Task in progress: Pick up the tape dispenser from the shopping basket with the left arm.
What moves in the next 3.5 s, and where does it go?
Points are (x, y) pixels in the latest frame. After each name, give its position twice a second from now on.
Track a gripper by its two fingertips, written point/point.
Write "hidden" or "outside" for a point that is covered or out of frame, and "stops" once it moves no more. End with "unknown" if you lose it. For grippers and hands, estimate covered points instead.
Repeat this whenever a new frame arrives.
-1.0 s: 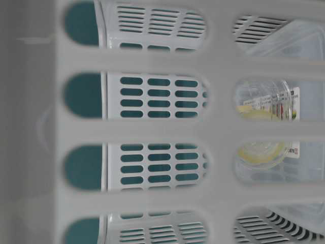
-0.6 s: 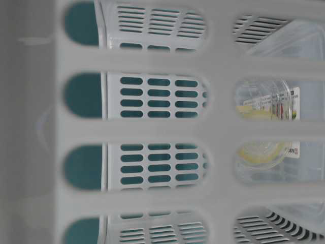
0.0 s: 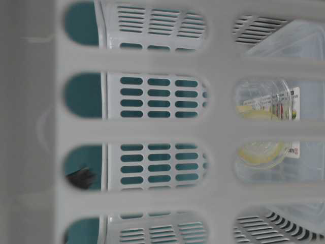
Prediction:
clear tape dispenser with yellow tape: (262, 124) (262, 124) (261, 124) (187, 122) (112, 121) (53, 119) (54, 119) (57, 119)
black robot gripper: (95, 177)/(88, 168) (209, 133)/(188, 120) (276, 135)/(249, 128) (201, 135)/(177, 128) (125, 134)/(104, 127) (66, 134)/(47, 127) (67, 134)/(48, 127) (70, 134)/(51, 127)

